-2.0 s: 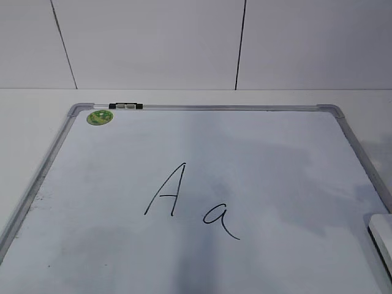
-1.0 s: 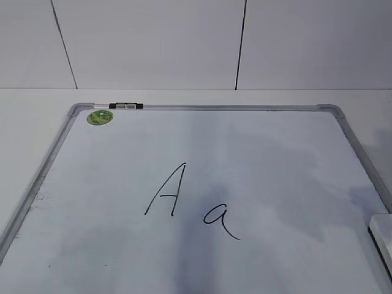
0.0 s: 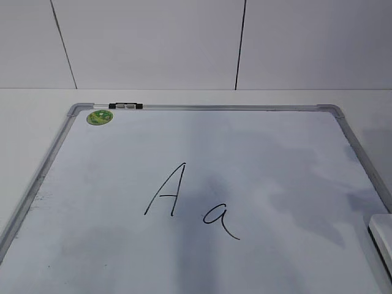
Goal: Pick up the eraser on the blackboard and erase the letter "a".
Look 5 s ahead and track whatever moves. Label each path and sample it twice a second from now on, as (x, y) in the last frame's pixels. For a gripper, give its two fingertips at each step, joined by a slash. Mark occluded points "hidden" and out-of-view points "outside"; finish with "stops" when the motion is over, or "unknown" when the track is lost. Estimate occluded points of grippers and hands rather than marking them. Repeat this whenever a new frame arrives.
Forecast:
white eraser: (391, 251) (391, 251) (391, 251) (391, 251) (391, 251) (391, 251) (391, 251) (391, 251) (391, 251) (391, 251) (391, 242)
right gripper: outside outside (391, 257)/(391, 253) (390, 261)/(391, 257) (388, 263)/(391, 259) (385, 265)/(391, 261) (384, 267)/(391, 262) (383, 268)/(391, 264) (383, 268)/(391, 264) (383, 268)/(391, 264) (383, 257)/(391, 253)

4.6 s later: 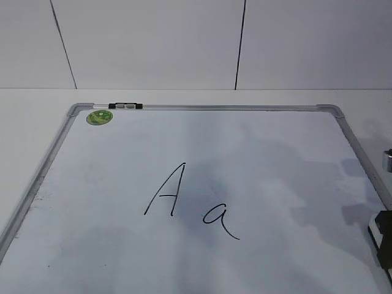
white eraser: (391, 251) (391, 241) (391, 231) (391, 219) (391, 206) (389, 199) (384, 196) (365, 177) (353, 171) (348, 175) (347, 175)
left gripper: outside outside outside outside outside outside outside (2, 162)/(0, 162) (15, 159)/(1, 160) (32, 179)/(14, 179) (34, 181)/(16, 182)
right gripper: (383, 268)/(391, 264) (383, 255)/(391, 251) (382, 242)/(391, 238) (379, 228)/(391, 224) (374, 213)/(391, 209) (368, 205)/(391, 200) (363, 201)/(391, 197) (344, 184)/(391, 173) (333, 178)/(390, 166) (325, 182)/(382, 168) (323, 182)/(380, 168)

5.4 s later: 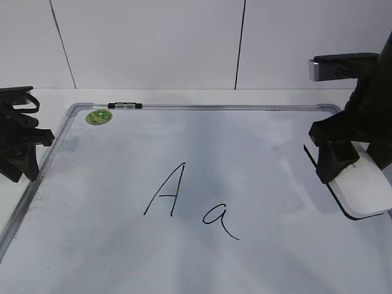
white eraser: (347, 175) (347, 175) (347, 175) (315, 190) (283, 204) (265, 213) (257, 216) (252, 215) (242, 222) (234, 230) (236, 230)
left gripper: (33, 179)/(16, 181) (36, 184)/(23, 185) (36, 185)/(29, 185) stops
right gripper: (323, 182)/(380, 168) (323, 182)/(380, 168) (323, 183)/(380, 169) (292, 199)/(343, 180) (262, 215)/(306, 191) (244, 225)/(285, 199) (236, 228)/(276, 204) (232, 225)/(271, 202) (221, 234)/(260, 208) (212, 243)/(251, 213) (214, 243)/(254, 213)

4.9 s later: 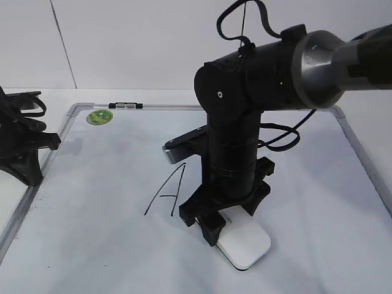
white eraser: (233, 232) (248, 220) (263, 210) (285, 154) (331, 106) (372, 97) (375, 125) (363, 157) (359, 170) (356, 171) (356, 171)
right gripper: (212, 245)/(251, 215) (227, 232)/(266, 206) (241, 221)/(281, 198) (258, 161)/(308, 141) (301, 107)/(356, 94) (345, 98)/(391, 88) (350, 127)/(391, 120) (341, 158)/(389, 153) (337, 172)/(383, 170) (334, 175)/(380, 171) (334, 175)/(380, 171)

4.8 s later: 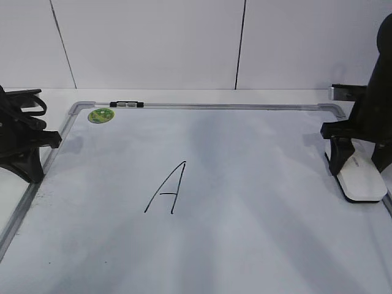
left gripper: (38, 183)/(31, 183) (38, 182)/(31, 182) (38, 181)/(31, 181) (39, 180)/(31, 180) (37, 164)/(18, 164) (17, 126)/(0, 126) outside outside outside outside outside
right gripper: (334, 175)/(380, 171) (334, 174)/(380, 171) (332, 147)/(377, 148) (333, 122)/(377, 126) (338, 102)/(383, 108) (341, 72)/(386, 81) outside outside outside outside outside

